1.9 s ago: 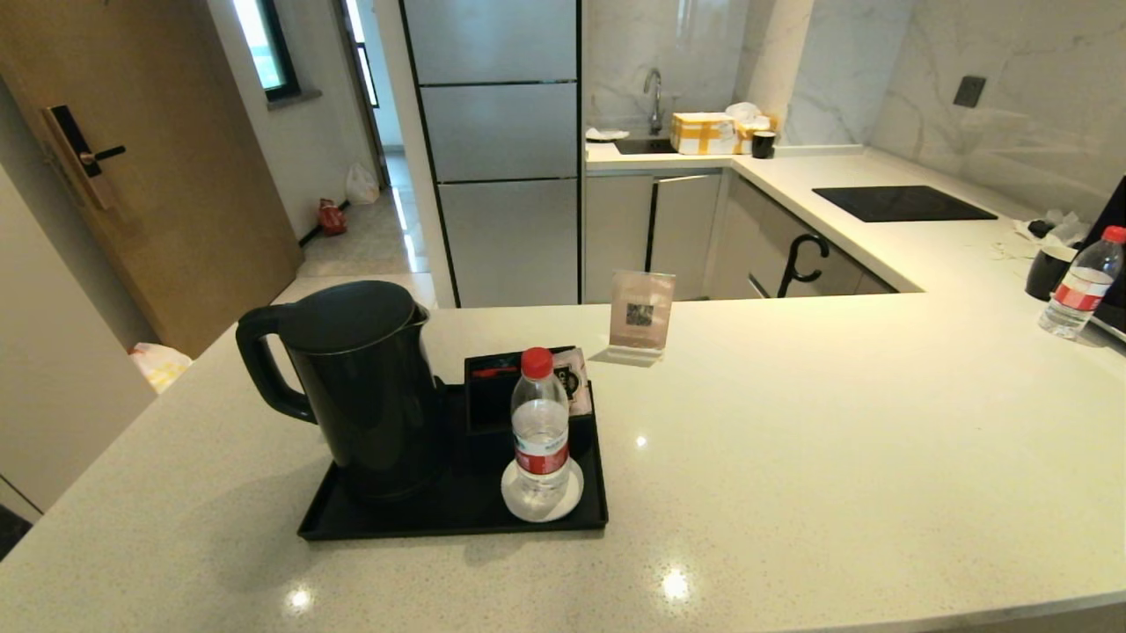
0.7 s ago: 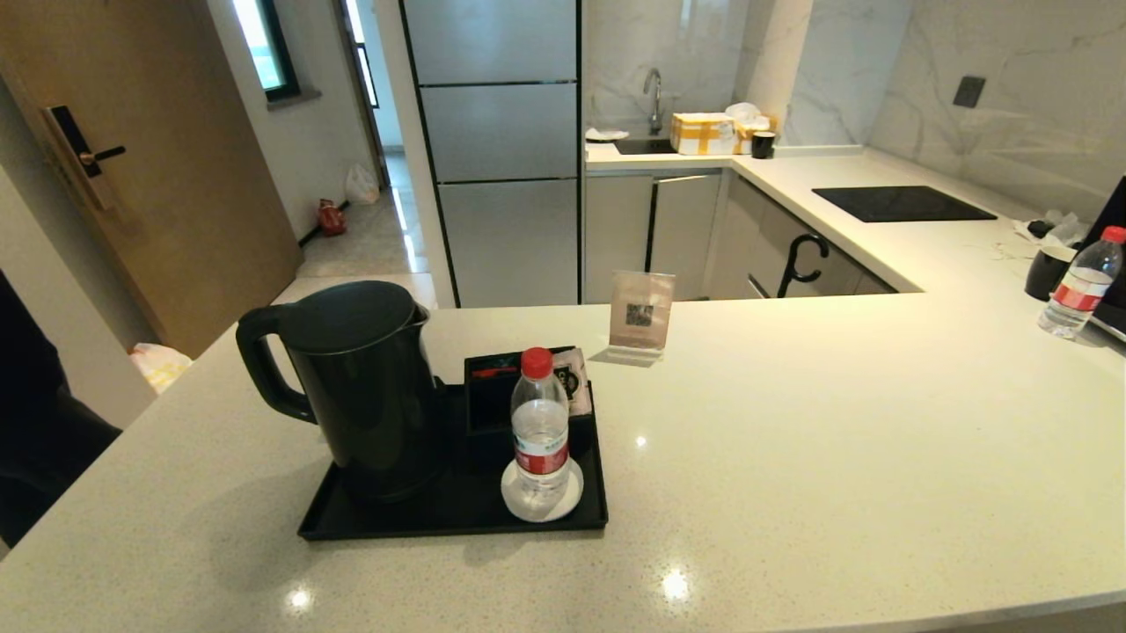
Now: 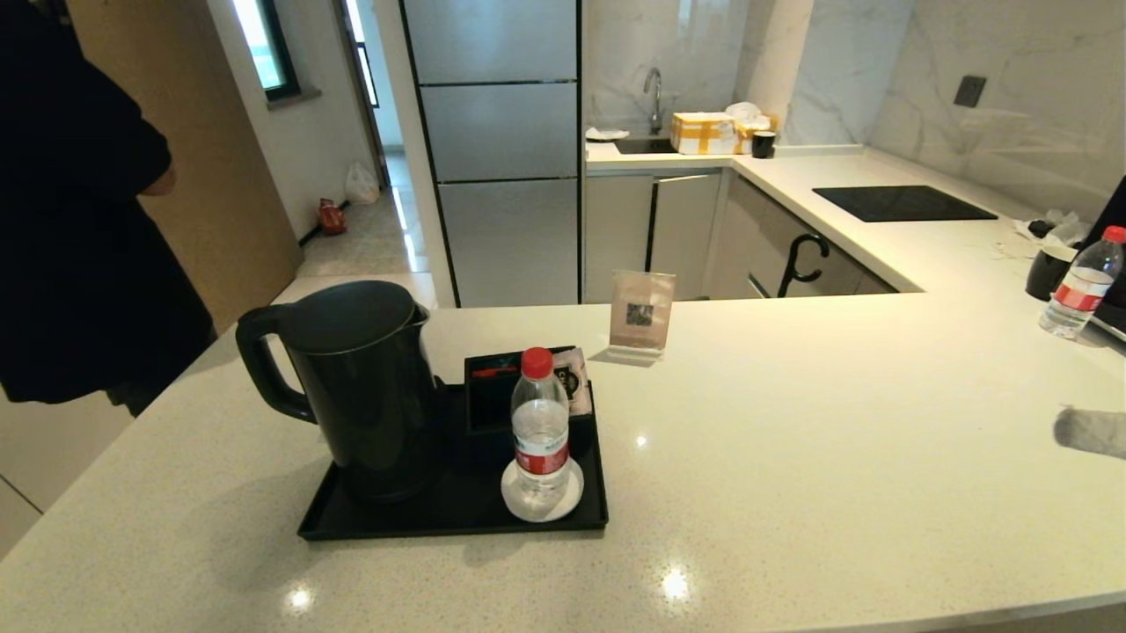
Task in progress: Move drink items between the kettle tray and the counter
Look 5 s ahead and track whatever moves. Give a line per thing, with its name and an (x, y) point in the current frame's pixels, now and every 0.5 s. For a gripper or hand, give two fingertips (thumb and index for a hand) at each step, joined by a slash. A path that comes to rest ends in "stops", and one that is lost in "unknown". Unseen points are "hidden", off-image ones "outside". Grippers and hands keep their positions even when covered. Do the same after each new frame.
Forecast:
clear water bottle with red cap: (540, 433) (540, 433) (540, 433) (540, 432) (539, 431) (535, 431) (523, 429) (534, 417) (546, 402) (656, 346) (799, 315)
passerby's hand: outside (69, 121)/(90, 126) (181, 90)/(204, 93) (223, 88)/(241, 93) (264, 86)/(278, 93) (308, 82)/(318, 90) (350, 71)/(360, 77) (368, 68)/(377, 74) outside outside outside
robot's right gripper: (1044, 435)/(1044, 435) (800, 505)/(800, 504) (601, 452)/(603, 451) (553, 440)/(591, 427) (528, 411)/(583, 395) (495, 435)/(561, 410) (482, 445)/(551, 419) (492, 433)/(561, 410) (511, 426)/(551, 413) (563, 374)/(602, 364) (824, 288)/(867, 296)

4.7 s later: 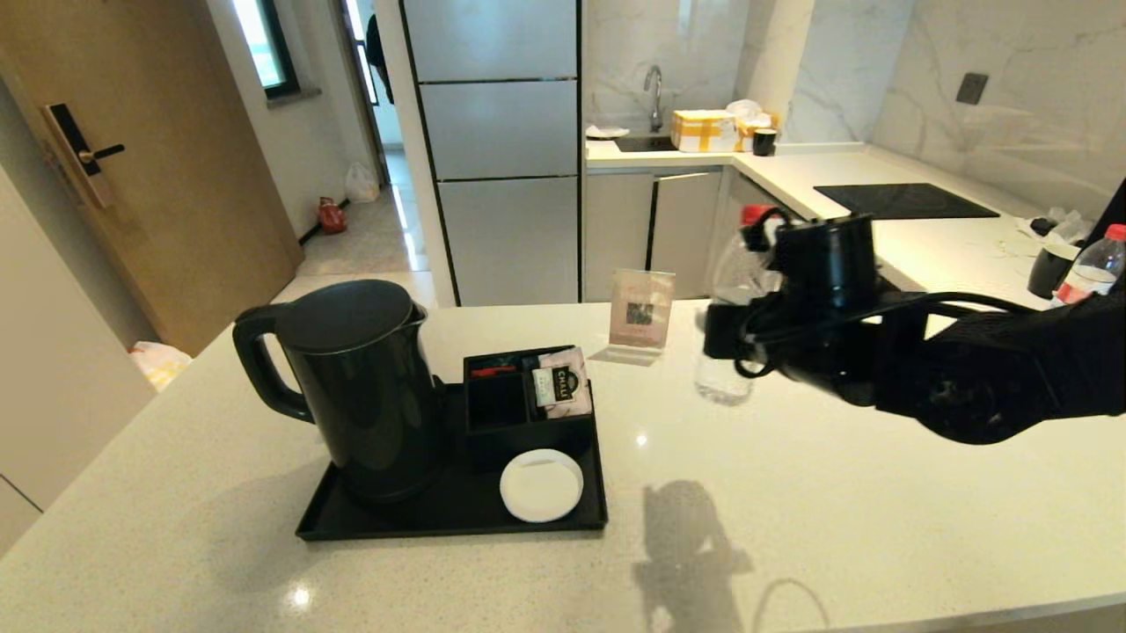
clear water bottle with red cap: (737, 308) (853, 322) (951, 339) (934, 371) stops
robot's right gripper: (693, 322)/(733, 321) (902, 280)/(947, 291) (914, 338)/(957, 348) (891, 390)/(935, 401) (877, 398)/(945, 413) (870, 404)/(949, 416) (904, 371)/(986, 377) (920, 386)/(922, 386) (739, 358)/(741, 358) (572, 403)/(603, 390) (525, 399)/(579, 376)

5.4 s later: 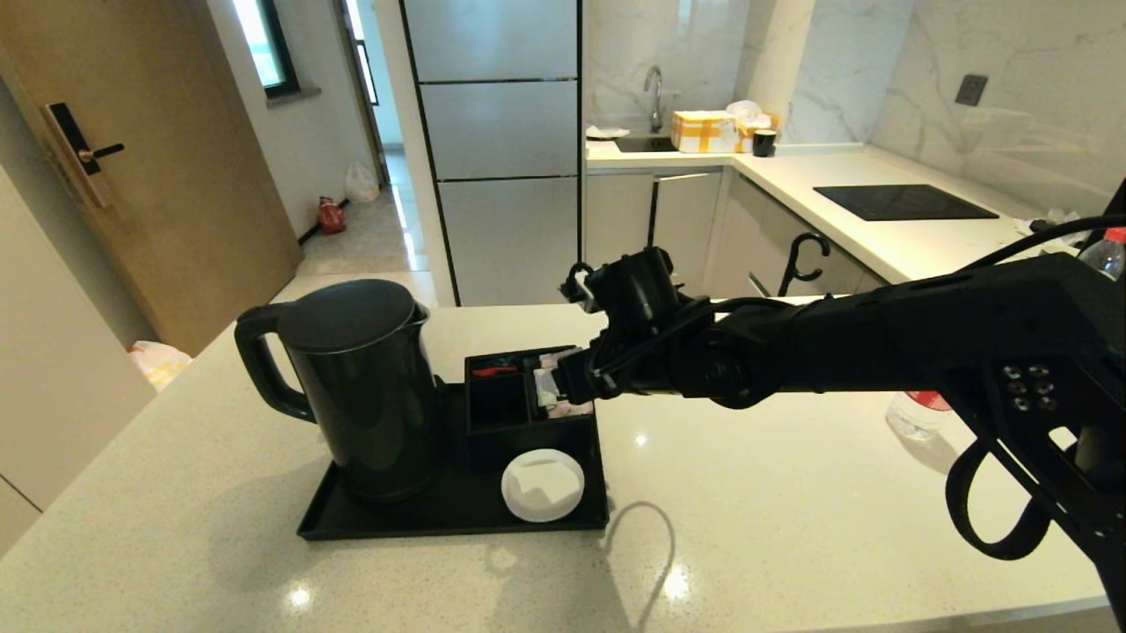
pink and black sachet: (563, 382) (563, 382) (564, 382) (564, 382) (578, 368) (636, 331) (809, 369) (834, 443) stops
robot's right gripper: (542, 382)/(603, 358) (542, 370)/(605, 349) (542, 377)/(597, 358) (567, 370)/(569, 369) (566, 353)/(568, 352) (637, 308)/(639, 308) (810, 353)/(812, 353) (810, 367)/(853, 371) (831, 367)/(908, 374) (1056, 399)/(1106, 404) outside

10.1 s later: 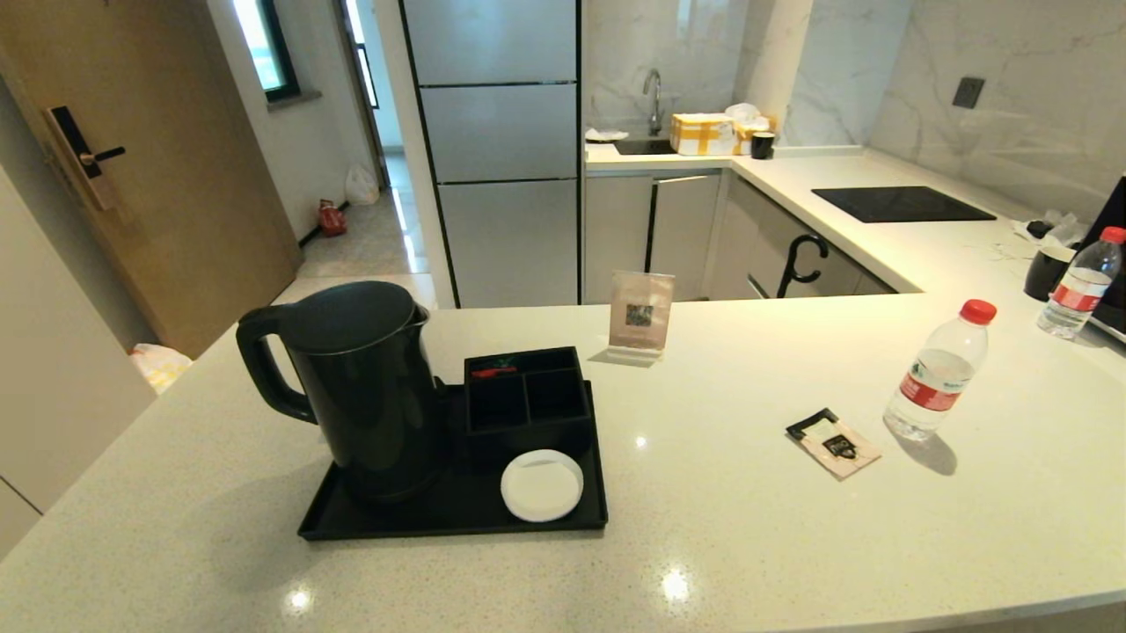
pink and black sachet: (834, 443) (834, 443) (834, 443) (834, 443) (834, 443) (834, 443) (833, 443) (832, 441) (831, 437) (831, 433) (823, 419)
robot's right gripper: outside (1063, 479)/(1066, 480) (927, 466)/(929, 468) (865, 438)/(897, 454) (845, 430)/(906, 459) (827, 429)/(898, 462) (804, 425)/(876, 456) (802, 436)/(875, 466) (804, 443)/(879, 467) (809, 446)/(869, 465) (833, 444)/(843, 447)

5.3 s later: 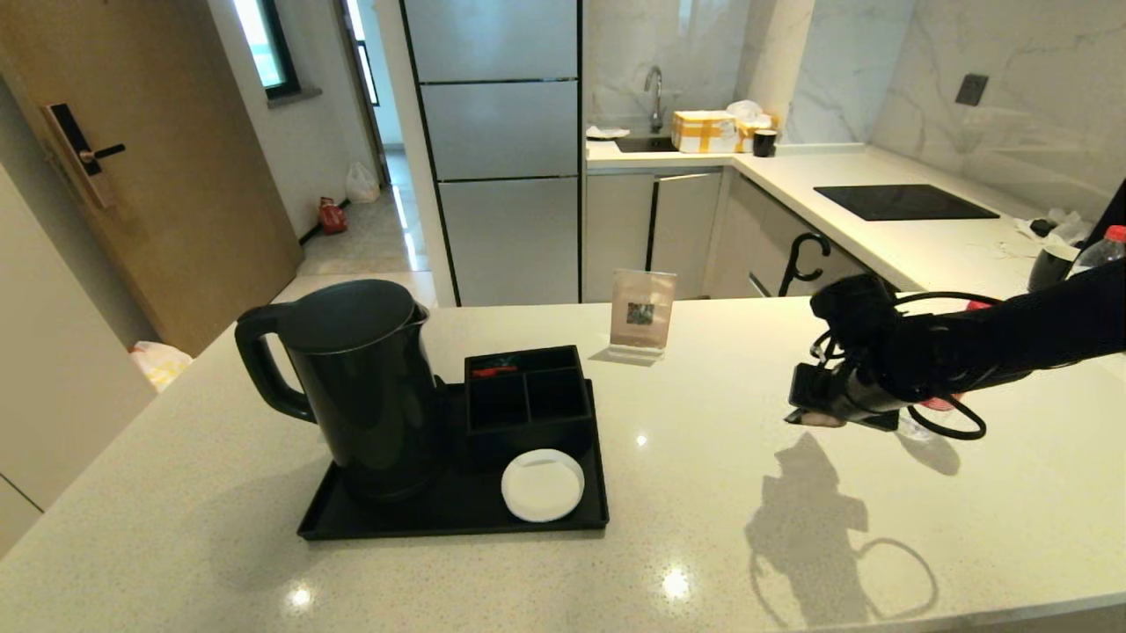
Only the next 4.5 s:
pink and black sachet: (818, 410) (742, 370) (660, 363) hidden hidden hidden hidden hidden (565, 383) (565, 383)
robot's right gripper: (812, 408)/(816, 409) (735, 356)/(740, 356) (653, 346)/(657, 345) (570, 350)/(574, 349) (548, 370)/(552, 368) (565, 363)/(569, 362) (548, 370)/(587, 352) (543, 357)/(599, 333) (559, 323)/(629, 297) (666, 271)/(742, 249)

